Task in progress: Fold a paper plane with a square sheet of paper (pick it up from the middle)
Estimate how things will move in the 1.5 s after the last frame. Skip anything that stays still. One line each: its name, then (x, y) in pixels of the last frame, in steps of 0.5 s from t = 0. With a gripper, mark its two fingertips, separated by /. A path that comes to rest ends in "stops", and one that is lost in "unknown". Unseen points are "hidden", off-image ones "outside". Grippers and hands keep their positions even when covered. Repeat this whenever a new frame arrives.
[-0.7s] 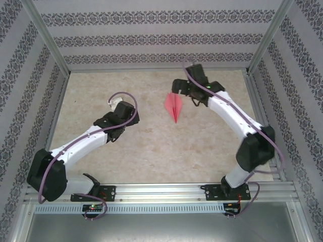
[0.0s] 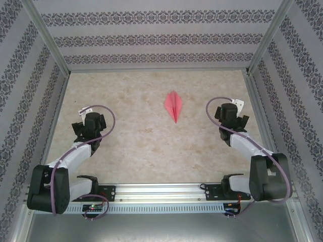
robot's left gripper: (78, 123)/(97, 117) (91, 112)/(109, 111) (95, 113)/(113, 113) (96, 111)/(113, 112)
robot's right gripper: (223, 109)/(241, 116) (221, 105)/(239, 110) (217, 105)/(234, 108) (216, 105)/(234, 108)

